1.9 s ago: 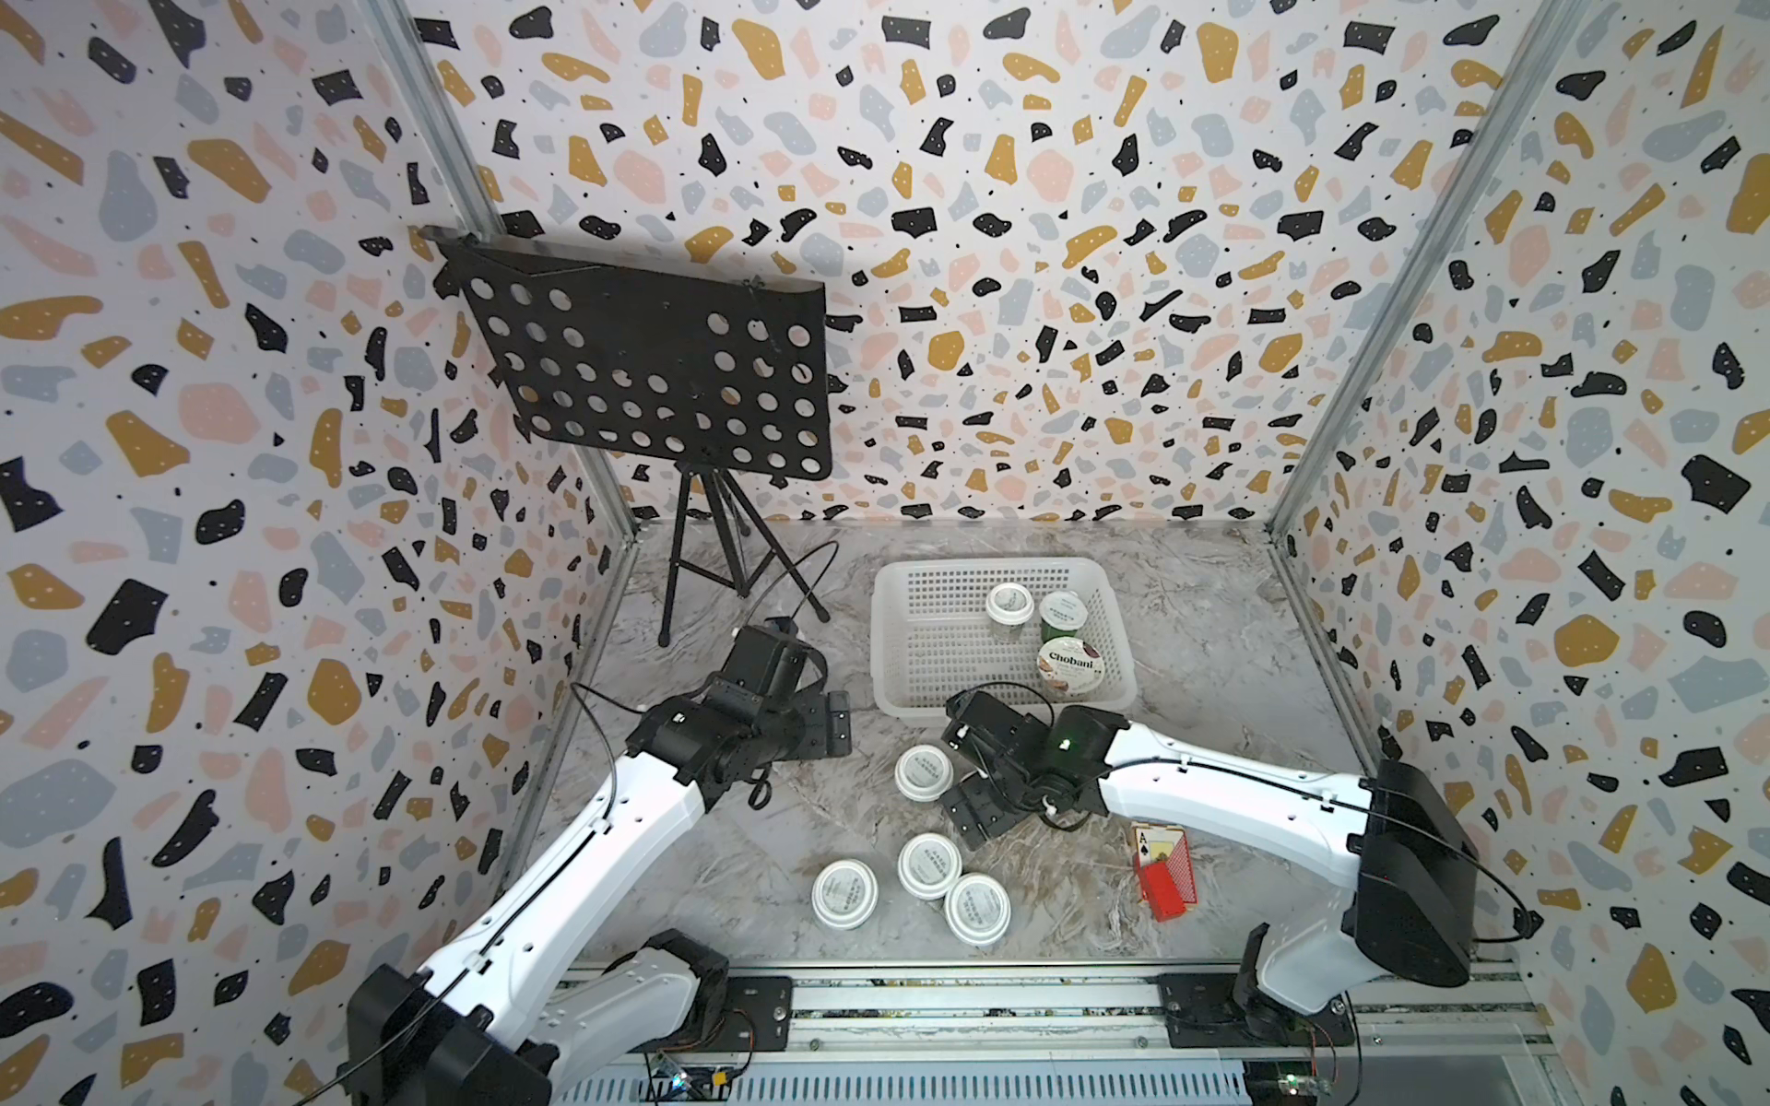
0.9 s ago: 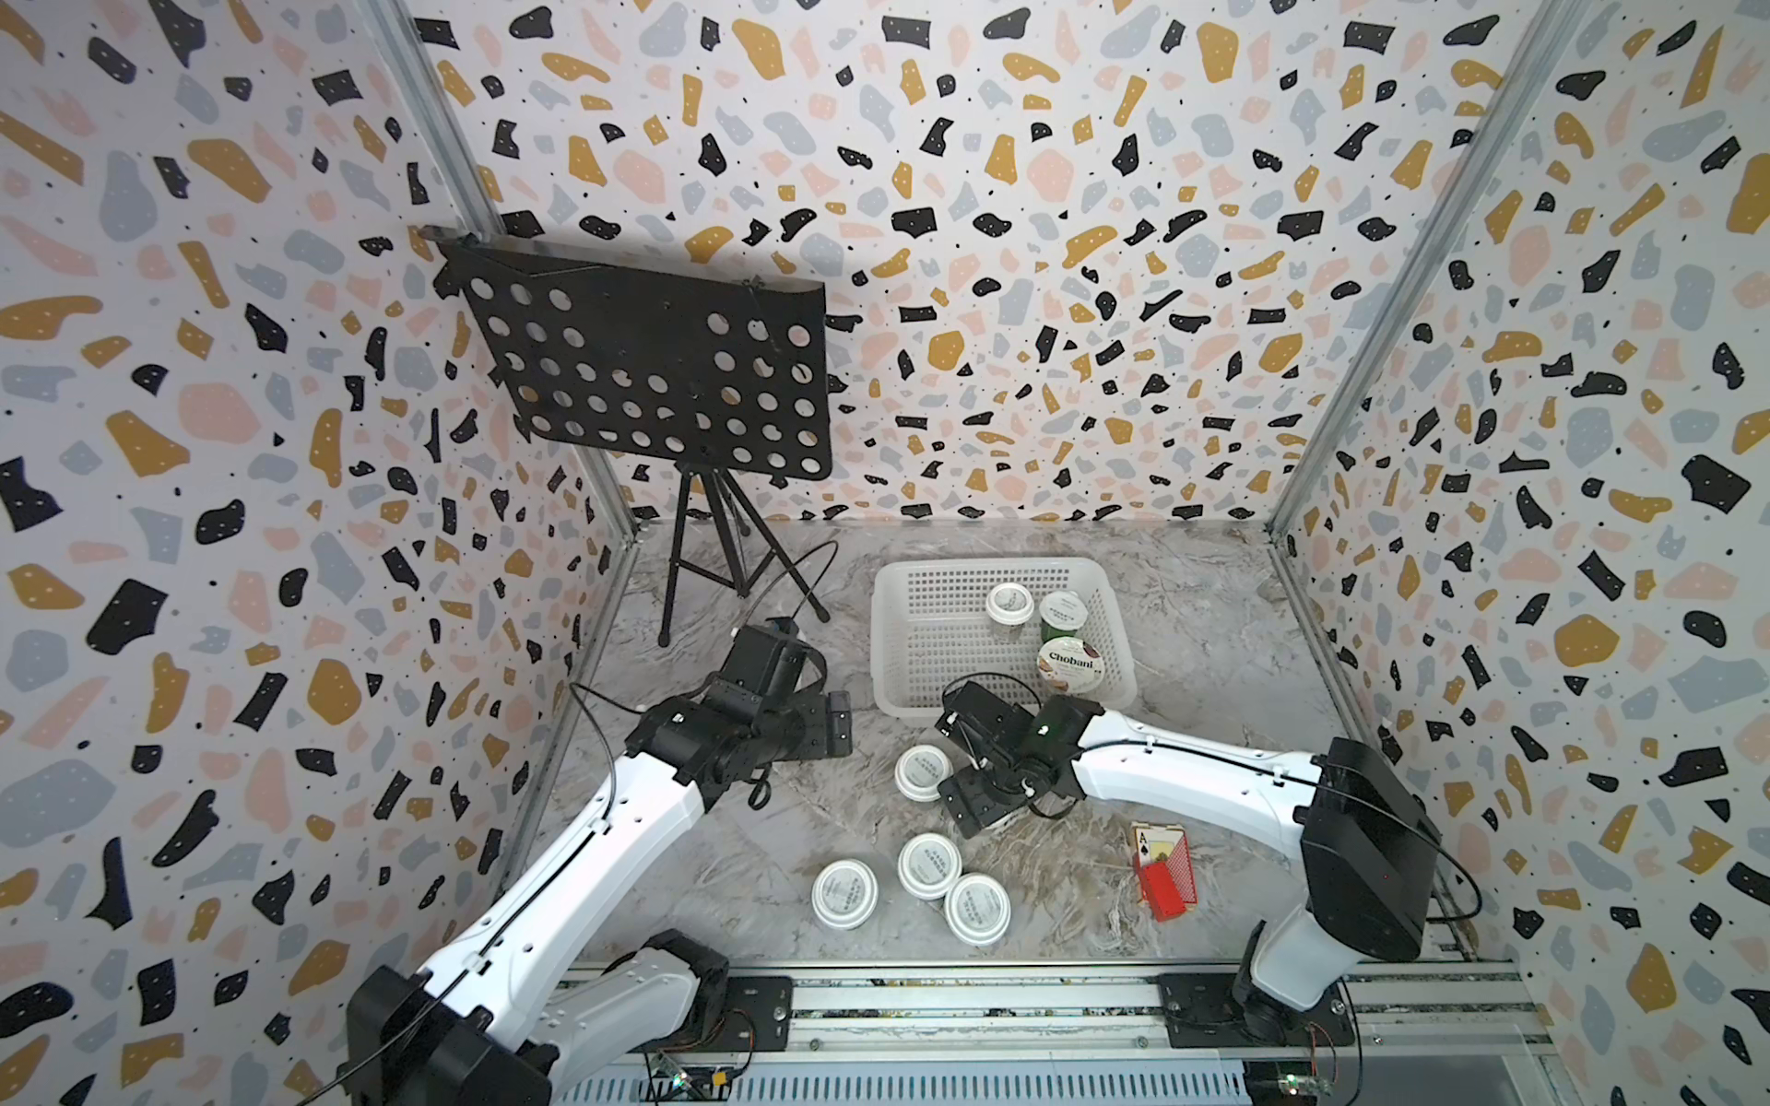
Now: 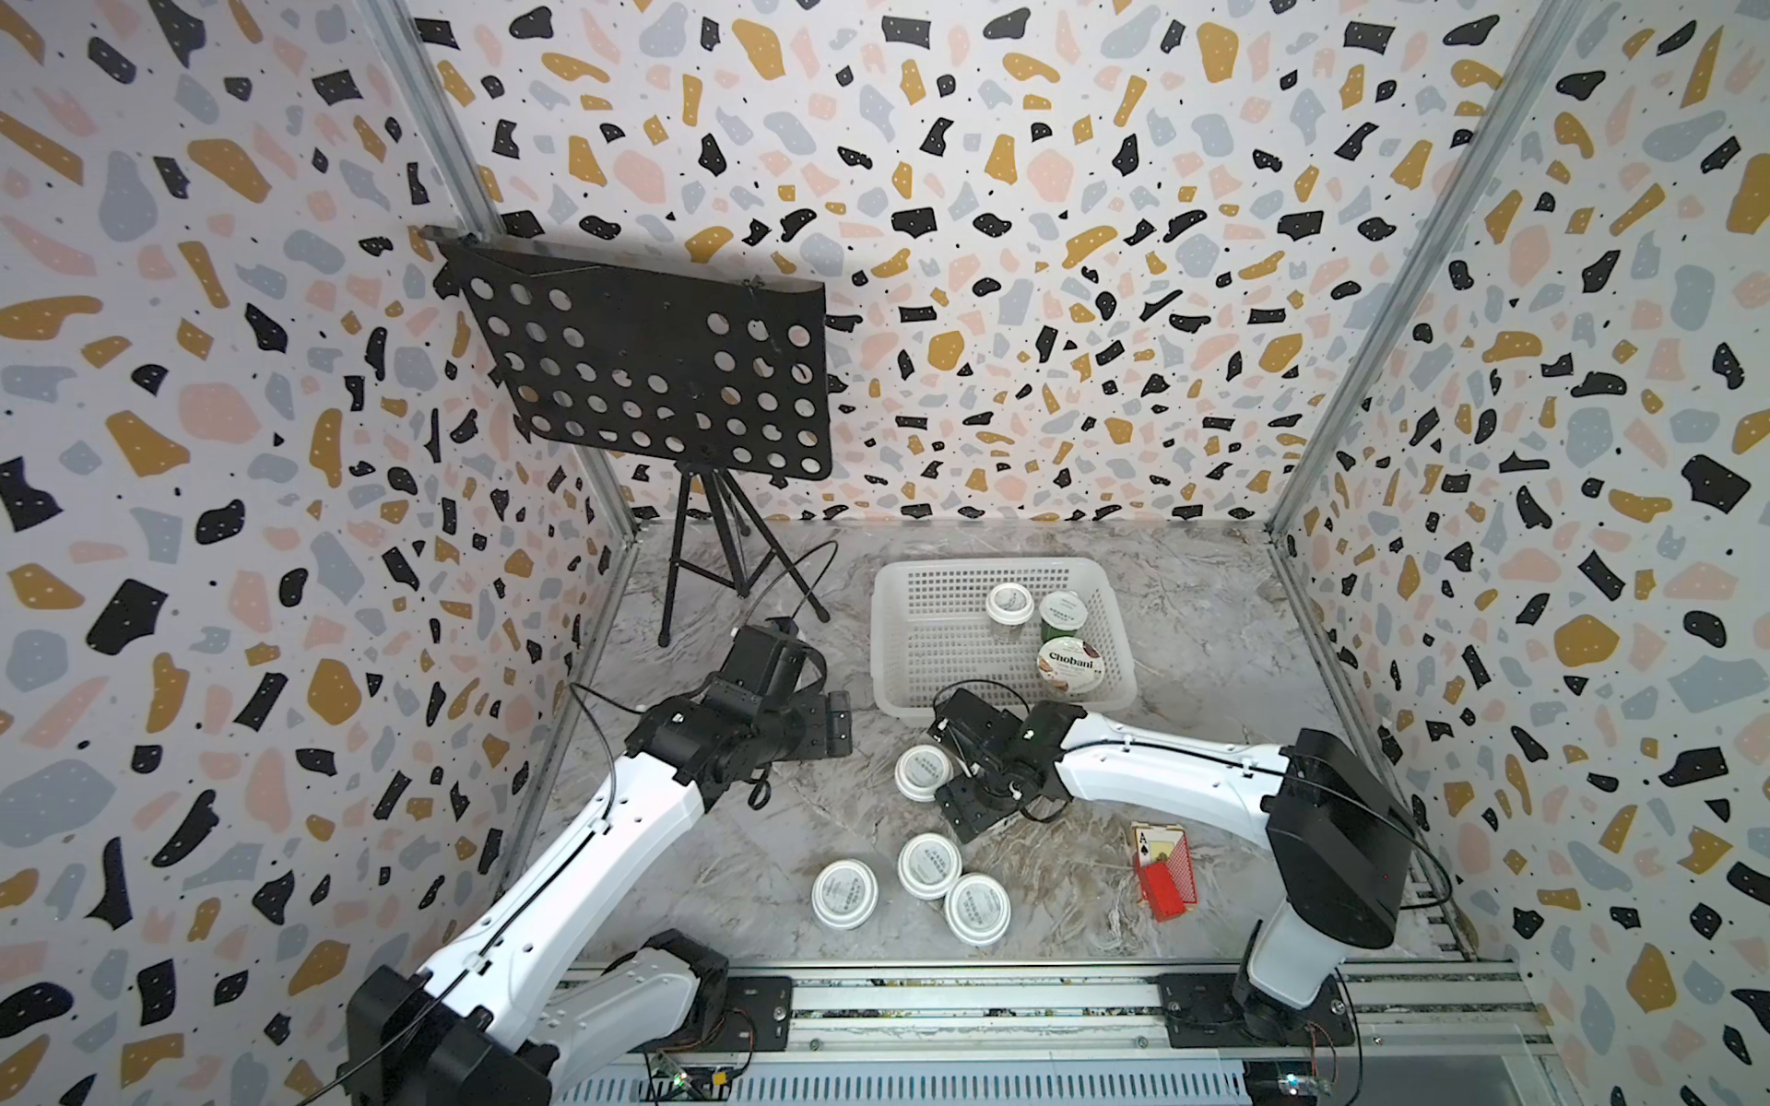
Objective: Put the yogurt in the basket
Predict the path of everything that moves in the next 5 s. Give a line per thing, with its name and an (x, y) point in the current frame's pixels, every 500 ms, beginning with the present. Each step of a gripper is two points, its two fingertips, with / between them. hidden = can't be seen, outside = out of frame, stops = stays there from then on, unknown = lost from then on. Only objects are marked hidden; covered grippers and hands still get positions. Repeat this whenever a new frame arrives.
right gripper: (946, 796)/(973, 838) (946, 796)/(973, 838) (954, 796)/(982, 838) (974, 739)/(1000, 780) (984, 670)/(1008, 713) (979, 659)/(1001, 699) (973, 647)/(994, 685) stops

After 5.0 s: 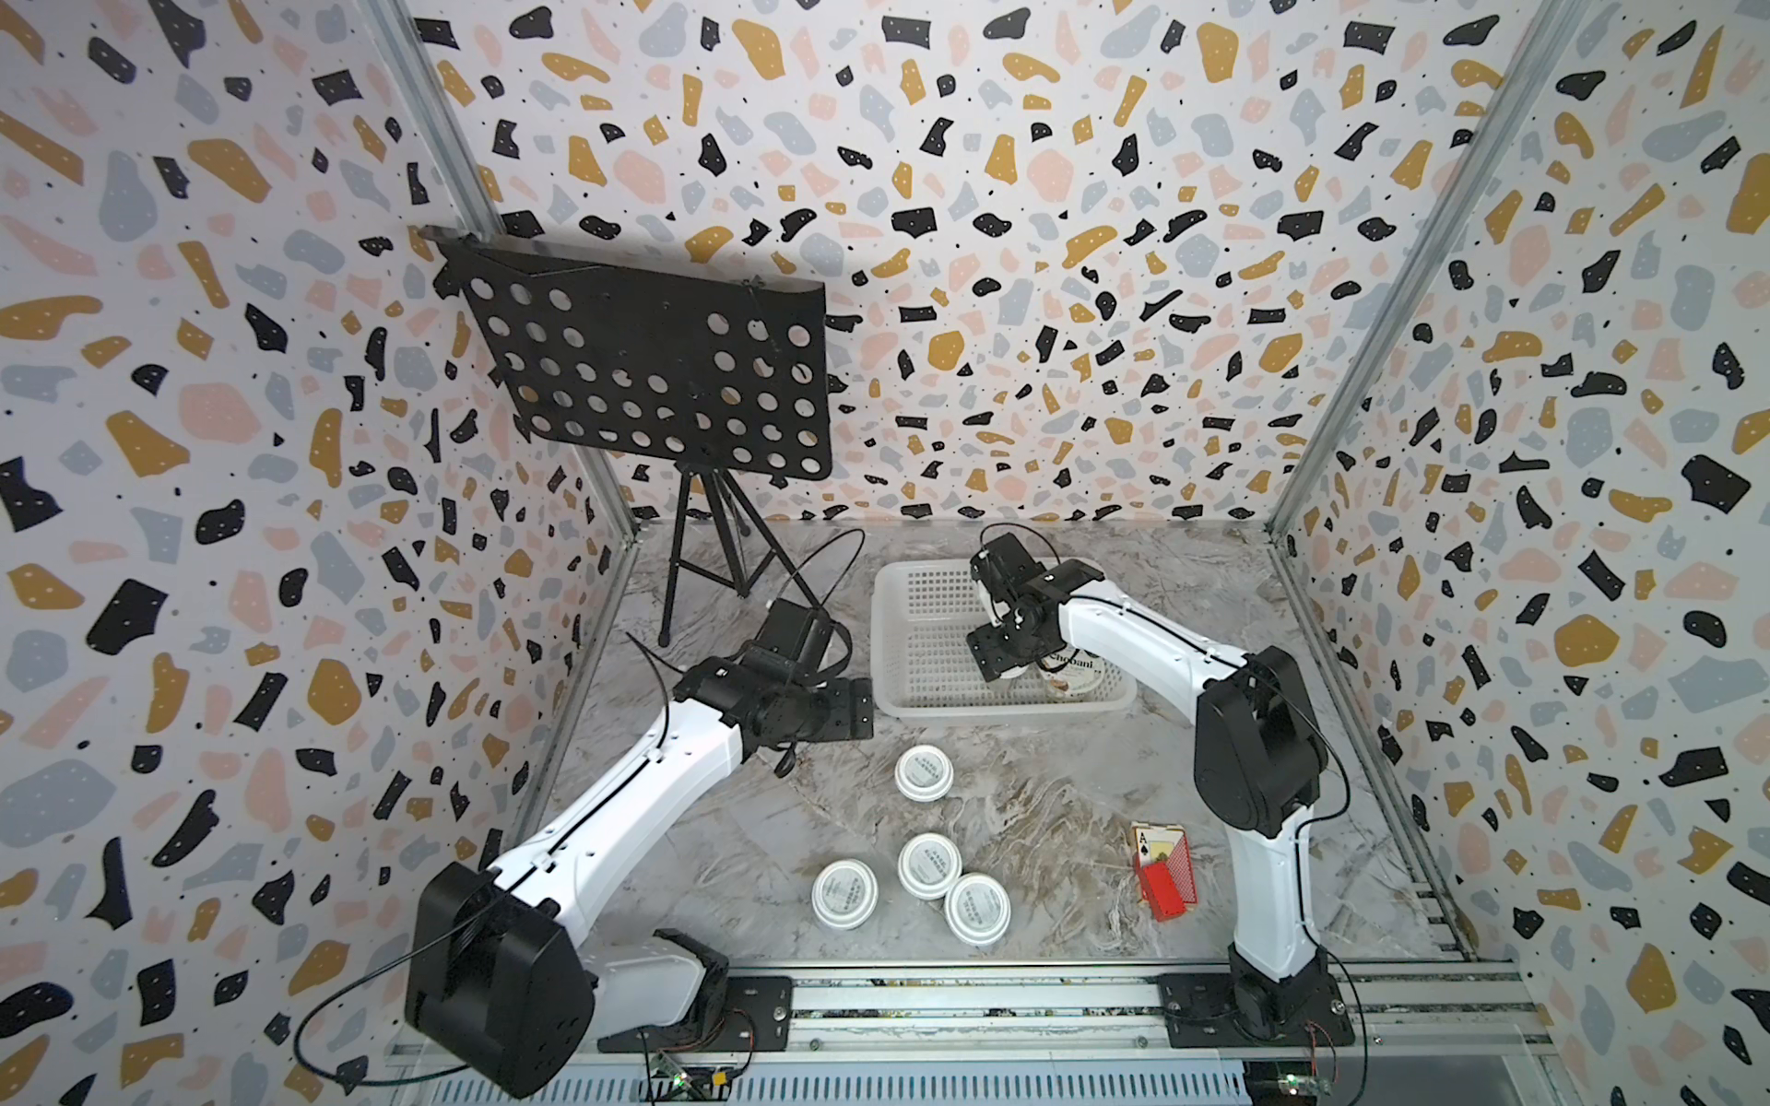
right gripper: (976, 639)/(996, 677) (979, 636)/(998, 675) (979, 633)/(998, 672) (977, 629)/(998, 670) (990, 621)/(1010, 662) (991, 637)/(1012, 676) (990, 646)/(1012, 685) (990, 646)/(1012, 685) (990, 642)/(1012, 681) (992, 639)/(1012, 678) (1004, 655)/(1027, 696)

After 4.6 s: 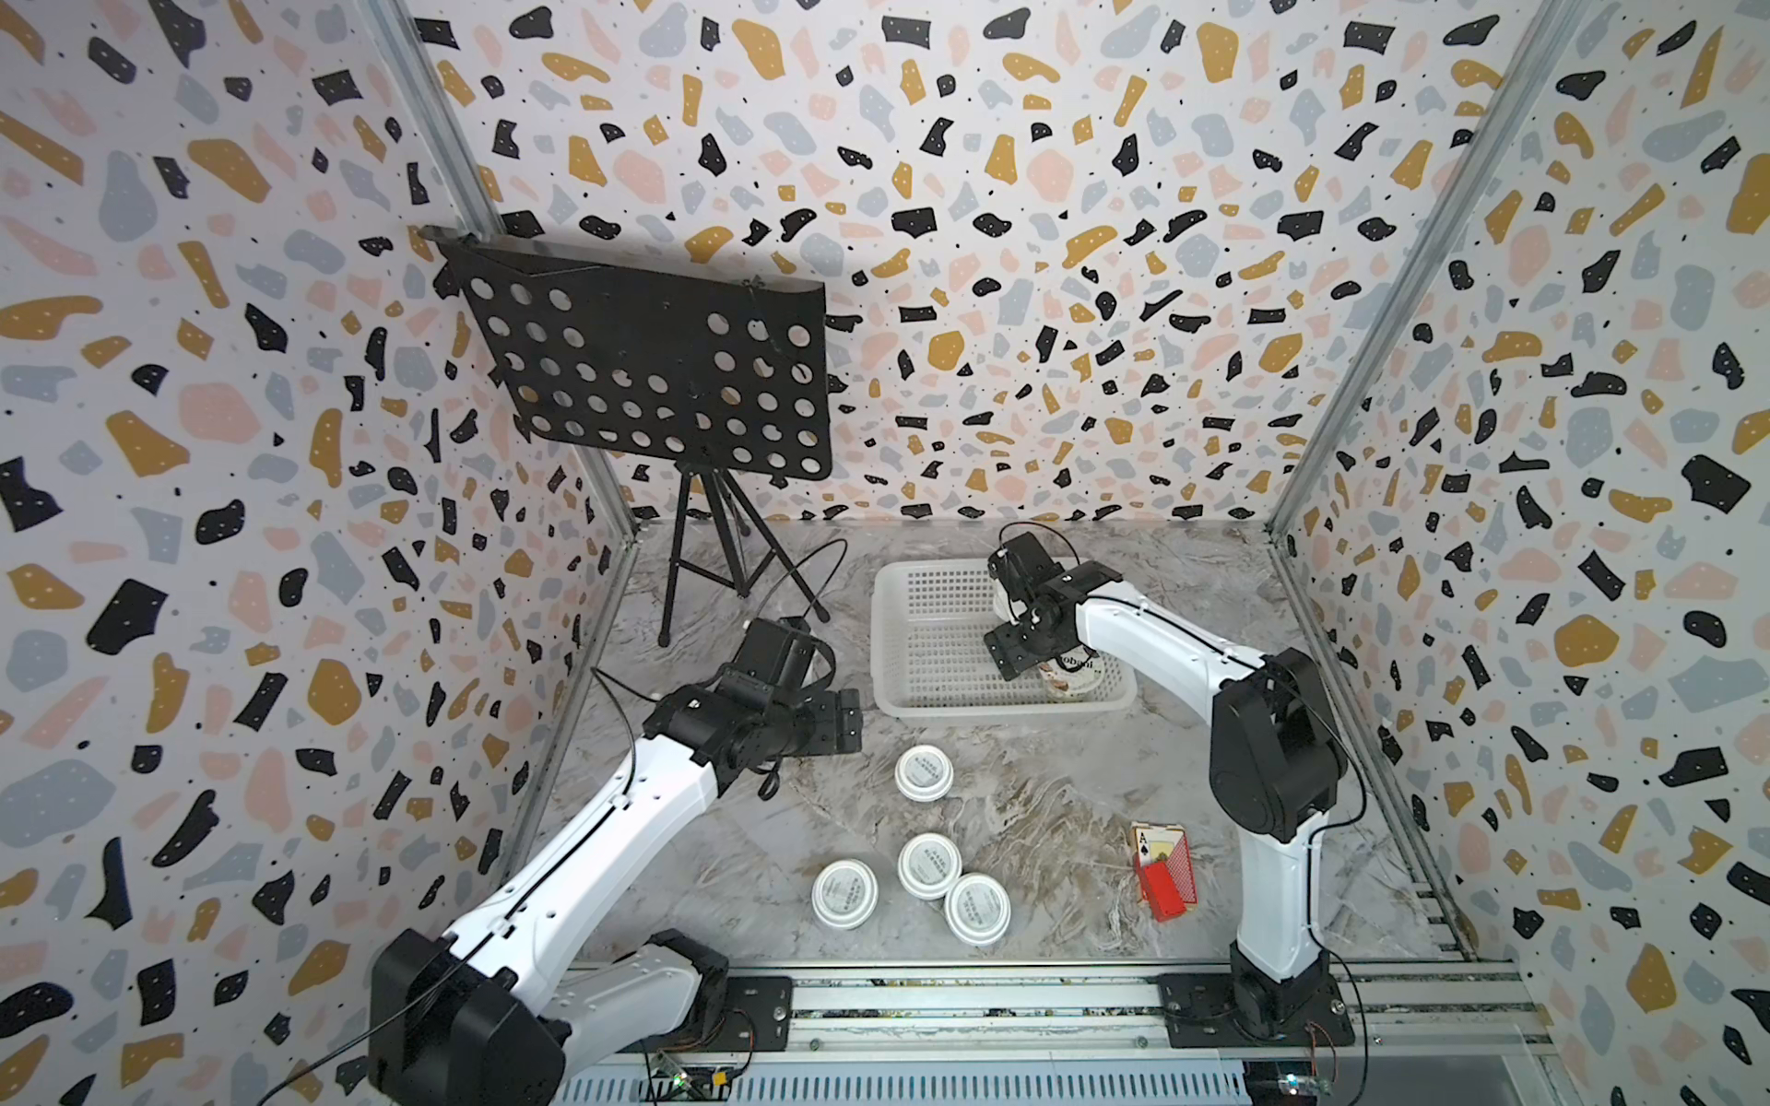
right gripper: (993, 639)/(1012, 677) (1007, 659)/(1031, 700) (998, 819)/(1034, 858) (966, 912)/(1008, 950) (950, 921)/(992, 958) (958, 912)/(999, 950) (983, 892)/(1022, 928) (988, 867)/(1019, 909) (988, 862)/(1016, 905) (986, 869)/(1013, 910) (983, 876)/(1011, 916)

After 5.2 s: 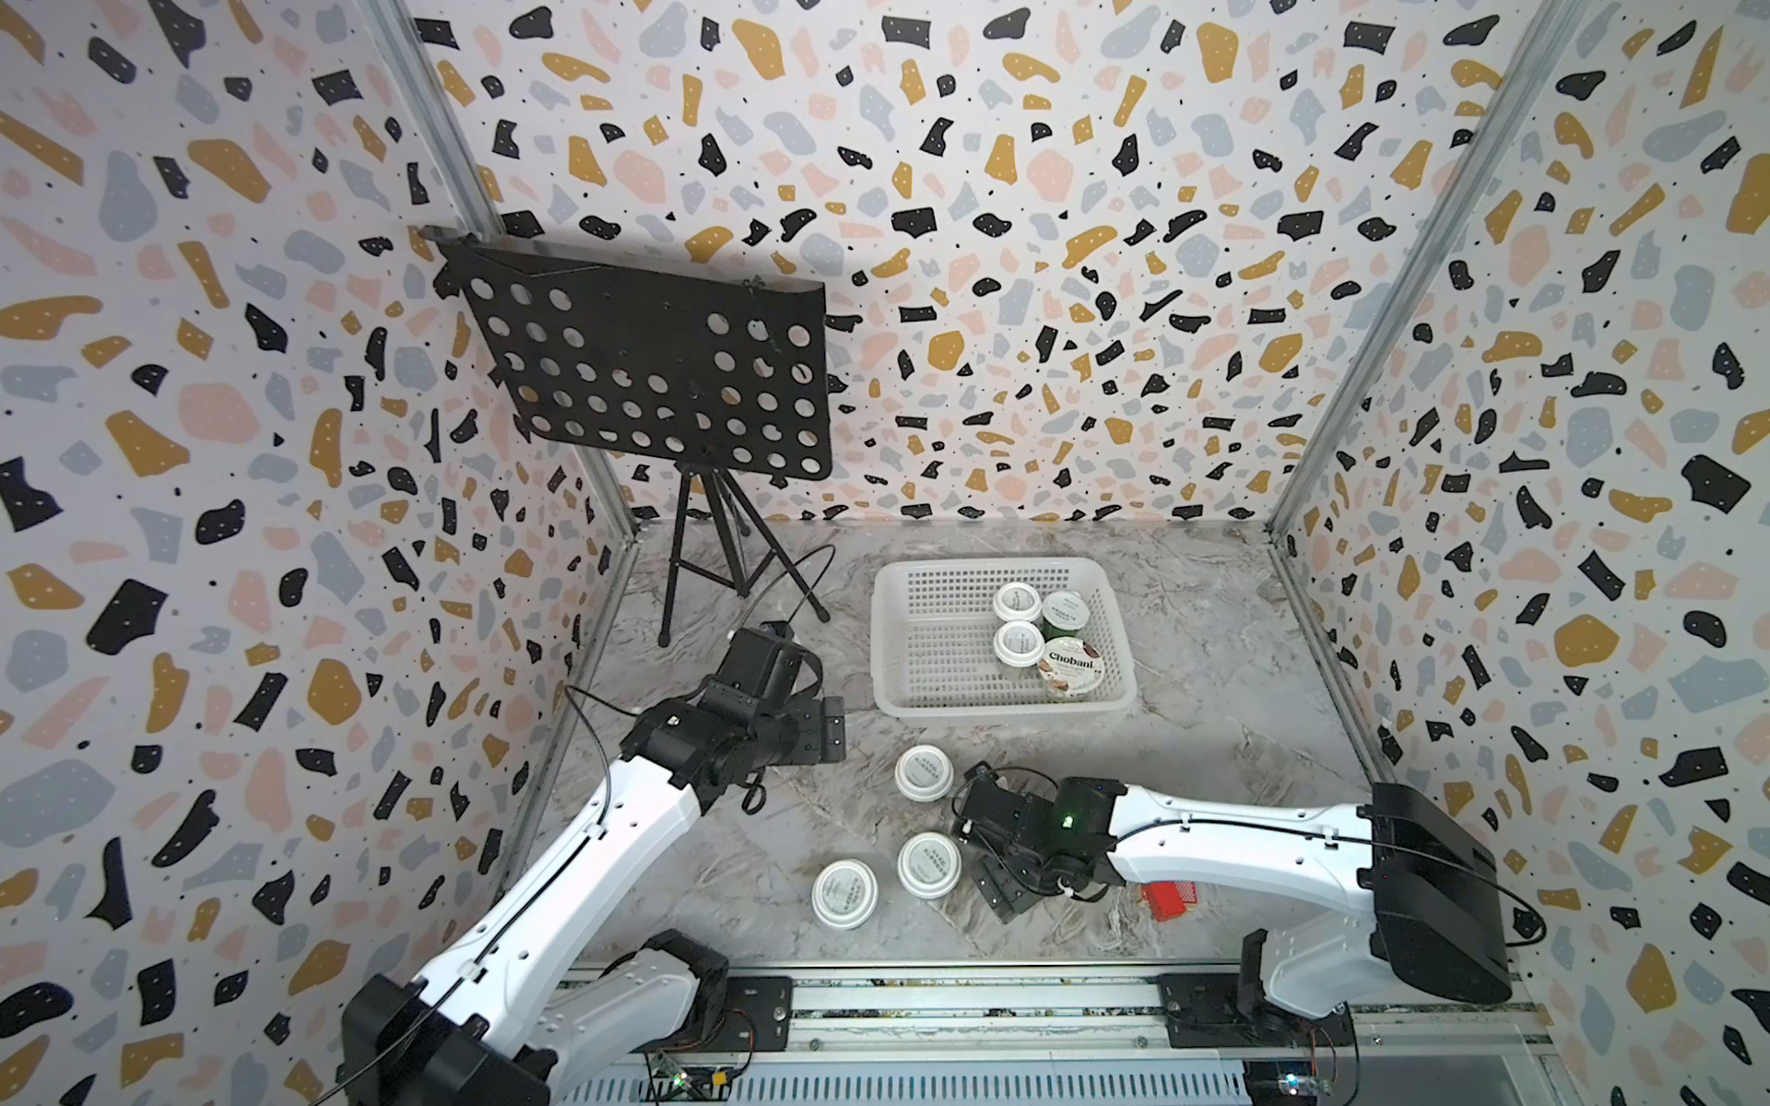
left gripper: (841, 702)/(841, 758) (841, 702)/(841, 758) (843, 702)/(843, 758) (849, 692)/(849, 747) (856, 678)/(856, 730) stops
right gripper: (982, 879)/(1009, 918) (984, 879)/(1011, 918) (994, 855)/(1021, 896) (999, 774)/(1025, 816) (1001, 671)/(1024, 712) (998, 654)/(1020, 695) (998, 658)/(1017, 697) (996, 662)/(1015, 701) (994, 664)/(1015, 703) (994, 659)/(1016, 701) (996, 647)/(1018, 691)

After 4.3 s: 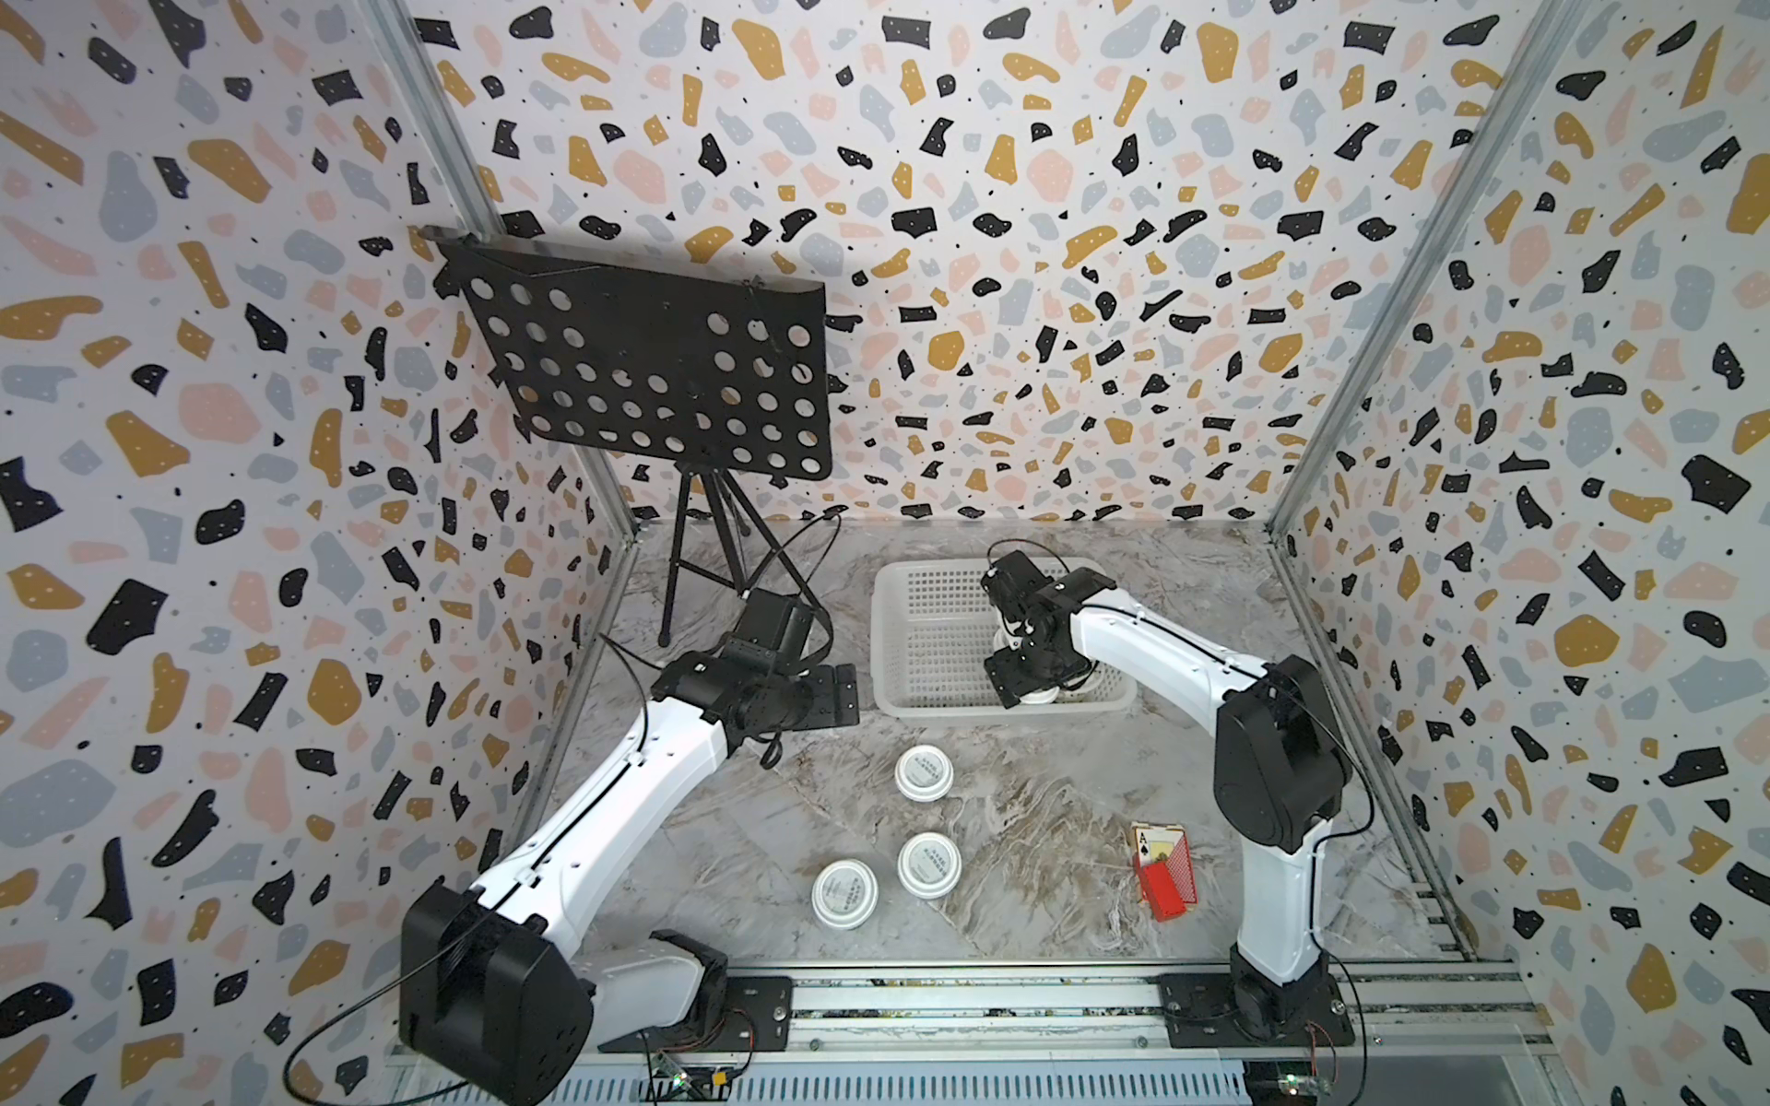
left gripper: (855, 669)/(855, 722) (851, 668)/(853, 721) (848, 667)/(852, 719) (841, 685)/(849, 735) (834, 701)/(842, 750) (830, 707)/(838, 757) (830, 716)/(841, 766) (827, 713)/(838, 763) (827, 713)/(835, 763) (844, 709)/(851, 757) (857, 705)/(863, 752)
right gripper: (993, 664)/(1015, 705) (995, 652)/(1017, 695) (998, 641)/(1020, 684) (952, 712)/(979, 755) (907, 768)/(937, 808) (893, 775)/(924, 813) (893, 777)/(924, 813) (896, 777)/(924, 813) (899, 755)/(926, 794) (910, 672)/(933, 709) (918, 606)/(938, 642)

